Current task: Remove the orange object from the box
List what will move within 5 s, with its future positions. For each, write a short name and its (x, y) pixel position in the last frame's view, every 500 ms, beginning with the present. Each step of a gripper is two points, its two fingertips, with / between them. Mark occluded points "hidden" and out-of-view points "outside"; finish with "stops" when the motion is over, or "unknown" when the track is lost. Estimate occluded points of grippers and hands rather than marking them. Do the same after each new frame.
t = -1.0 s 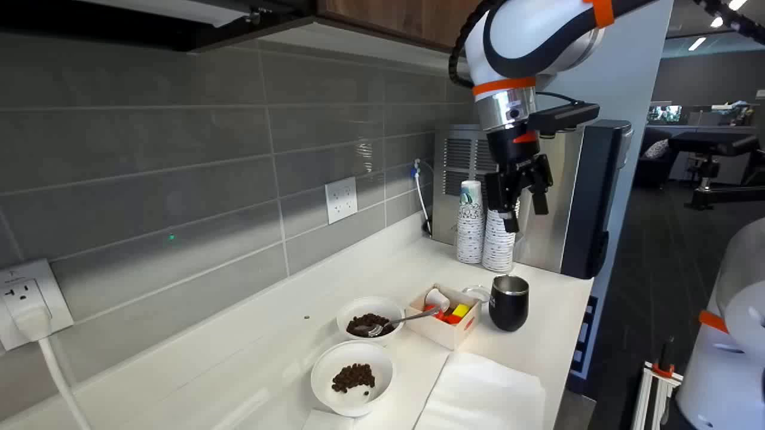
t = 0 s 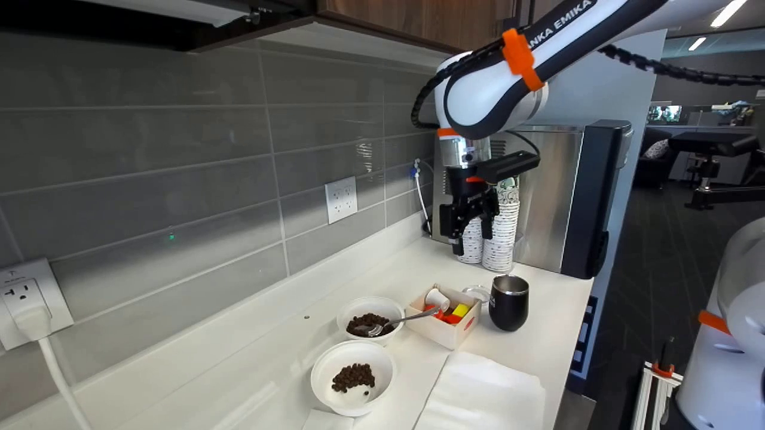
orange and white toy: (434, 303) (434, 303) (434, 303) (434, 303) (433, 304) (429, 305) (429, 305) (428, 306) (425, 303) (417, 290) (409, 278)
gripper: (487, 238)/(461, 253) (464, 261)/(439, 275) (454, 281)/(428, 291) (448, 287)/(422, 296) (445, 296)/(419, 305) (442, 301)/(416, 311) (443, 302)/(417, 312) (441, 307)/(425, 313) (438, 305)/(425, 310) (435, 288)/(422, 293) (425, 273)/(412, 276)

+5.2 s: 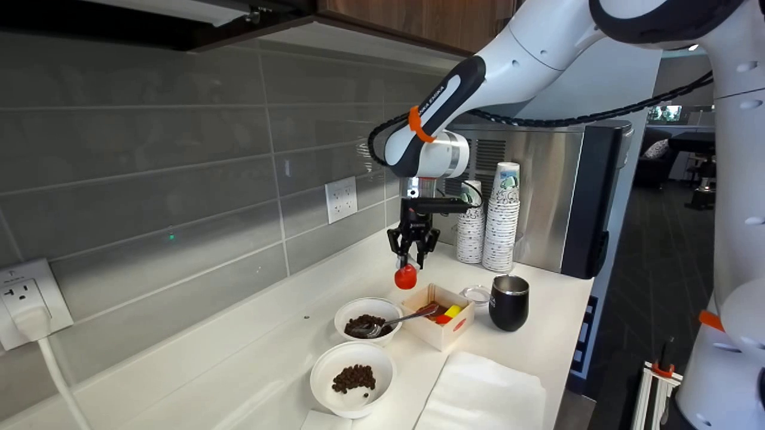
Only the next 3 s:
orange and white toy: (406, 274) (399, 279) (398, 284) (398, 289) stops
gripper: (420, 269)/(406, 270) (413, 273)/(399, 274) (412, 291)/(398, 293) (414, 286)/(391, 289) (410, 271)/(382, 273) (426, 265)/(396, 268) (460, 273)/(429, 279)

